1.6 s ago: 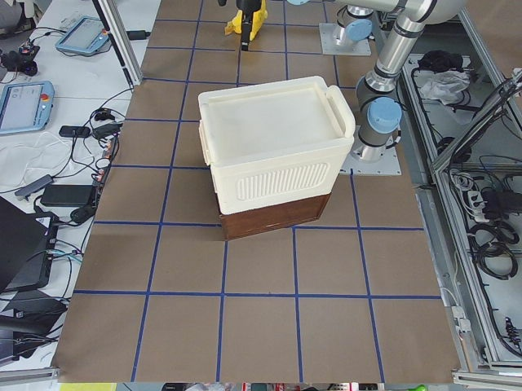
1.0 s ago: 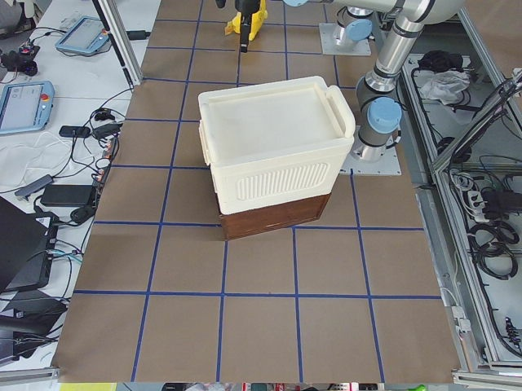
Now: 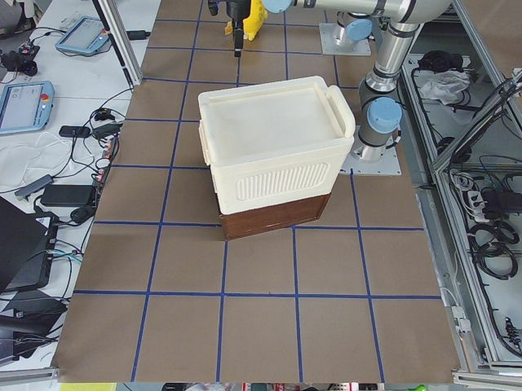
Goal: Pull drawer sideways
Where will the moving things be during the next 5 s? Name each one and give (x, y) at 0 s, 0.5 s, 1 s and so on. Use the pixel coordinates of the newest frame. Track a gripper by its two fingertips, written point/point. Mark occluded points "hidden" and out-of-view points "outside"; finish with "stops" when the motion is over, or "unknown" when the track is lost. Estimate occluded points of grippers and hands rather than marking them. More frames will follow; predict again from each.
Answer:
black robot gripper: (237, 57)/(238, 54) (239, 72)/(240, 69) (241, 88)/(241, 84) (242, 103)/(242, 99) (241, 116)/(241, 112) (239, 128)/(239, 124) (238, 138)/(238, 134) (239, 143)/(239, 139) (239, 147)/(239, 143) stops

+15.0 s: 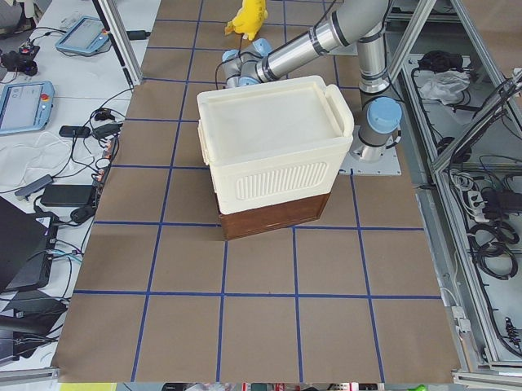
black robot gripper: (235, 141)/(235, 138) (236, 137)/(236, 133) (238, 132)/(238, 128) (239, 128)/(239, 124) (240, 124)/(240, 120) (240, 123)/(240, 119) (239, 118)/(239, 114) (239, 114)/(239, 110) (240, 104)/(241, 100) (245, 82)/(245, 78) (249, 60)/(250, 56)

